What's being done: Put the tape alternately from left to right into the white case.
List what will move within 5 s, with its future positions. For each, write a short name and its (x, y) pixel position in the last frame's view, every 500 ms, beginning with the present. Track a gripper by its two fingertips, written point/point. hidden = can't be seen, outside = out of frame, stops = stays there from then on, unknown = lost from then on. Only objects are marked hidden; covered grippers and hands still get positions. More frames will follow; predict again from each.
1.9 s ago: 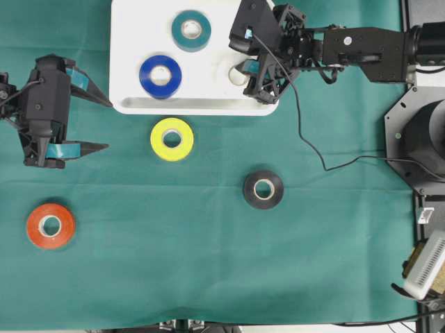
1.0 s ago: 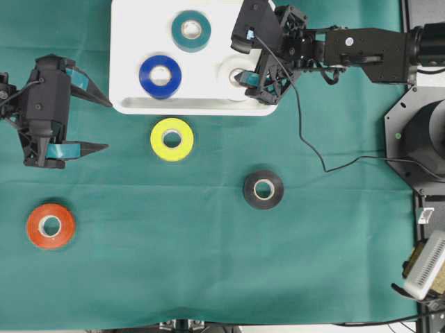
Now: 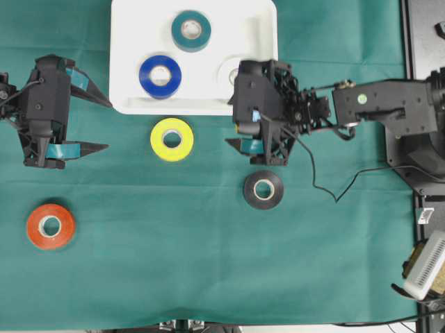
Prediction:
red tape roll: (51, 225) (51, 225) (51, 225) (51, 225) (51, 225) (51, 225) (53, 226) (54, 226) (56, 227) (60, 229) (63, 231)
robot's left gripper: (111, 108)/(107, 145) (110, 108)/(107, 145) (101, 122)/(96, 158) (80, 153)/(73, 188) (60, 185)/(49, 220) (60, 182)/(47, 229) (65, 184)/(53, 231) (66, 198)/(57, 229) (63, 212)/(62, 215) (66, 214)/(65, 218) (71, 214)/(70, 218)
robot's right gripper: (226, 141)/(233, 100) (230, 161)/(234, 119) (230, 161)/(233, 120) stops

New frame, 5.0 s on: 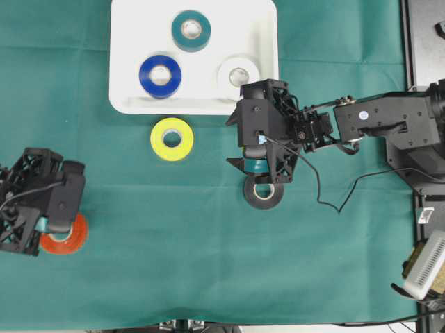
red tape roll: (63, 231) (83, 191) (109, 148) (142, 111) (165, 93) (180, 84) (194, 74) (197, 70) stops
robot's left gripper: (71, 214)/(70, 217) (90, 179)/(89, 182) (107, 131)/(108, 135) (146, 95)/(146, 99) (178, 70)/(179, 73) (198, 56)/(199, 59) (199, 56)/(199, 59) (195, 42)/(199, 74) (192, 42)/(197, 74) (177, 51)/(180, 84) (151, 79)/(150, 114)

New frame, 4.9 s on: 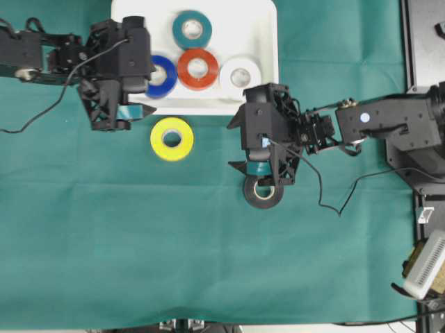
black tape roll: (263, 189) (263, 189) (263, 189) (263, 189) (263, 189) (263, 189) (263, 189) (261, 189) (256, 189) (251, 188) (240, 174)
robot's left gripper: (155, 75)/(155, 110) (129, 109)/(125, 143) (114, 120)/(110, 154) (113, 120)/(109, 155) (114, 120)/(109, 155) (113, 120)/(109, 155) (113, 120)/(109, 155) (111, 120)/(106, 155) stops
robot's right gripper: (230, 166)/(232, 125) (230, 166)/(232, 125) (231, 166)/(233, 125) (238, 178)/(238, 136) (260, 187)/(258, 146) (270, 188)/(270, 147) (266, 193)/(266, 154) (258, 195)/(259, 157) (256, 181)/(256, 171) (254, 181)/(254, 170) (245, 176)/(245, 165)

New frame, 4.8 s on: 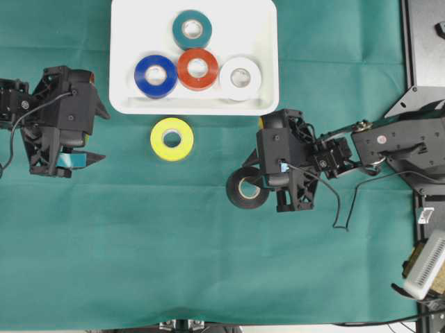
black tape roll: (248, 188) (227, 153) (207, 118) (189, 85) (180, 65) (171, 45) stops
robot's right gripper: (247, 179)/(247, 167) (238, 163)/(238, 151) (214, 111)/(216, 100) (189, 70)/(193, 59) (175, 34)/(179, 24) (172, 29)/(176, 18) (164, 41)/(178, 3) (164, 42)/(179, 3) (172, 62)/(184, 22) (189, 92)/(198, 51) (208, 122)/(212, 80)

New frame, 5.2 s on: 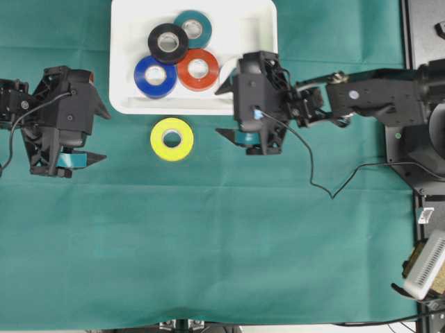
yellow tape roll: (172, 139) (172, 139) (172, 139) (172, 139) (172, 139) (170, 144) (169, 145) (169, 144) (170, 134) (177, 112) (208, 71)
robot's left gripper: (110, 121)/(105, 155) (110, 121)/(106, 155) (137, 132)/(130, 166) (165, 139)/(154, 170) (173, 146)/(162, 176) (169, 158)/(166, 165) (168, 160)/(167, 164) (169, 159)/(168, 163) (161, 159)/(160, 163) (178, 124)/(177, 127) (210, 81)/(209, 85)
robot's right gripper: (218, 133)/(221, 91) (239, 144)/(239, 102) (240, 145)/(241, 103) (243, 146)/(244, 104) (244, 146)/(245, 105) (244, 147)/(245, 106) (244, 147)/(245, 105) (244, 148)/(245, 107) stops

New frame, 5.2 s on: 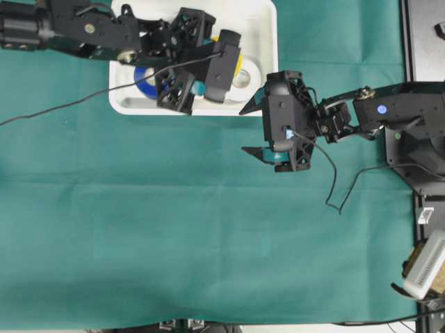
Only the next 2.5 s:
yellow tape roll: (220, 59) (234, 43) (238, 47) stops
robot's left gripper: (222, 74)/(221, 78) (234, 57)/(233, 61) (238, 45)/(233, 70) (235, 43)/(228, 78) (215, 75)/(205, 109) (177, 114)/(164, 147)

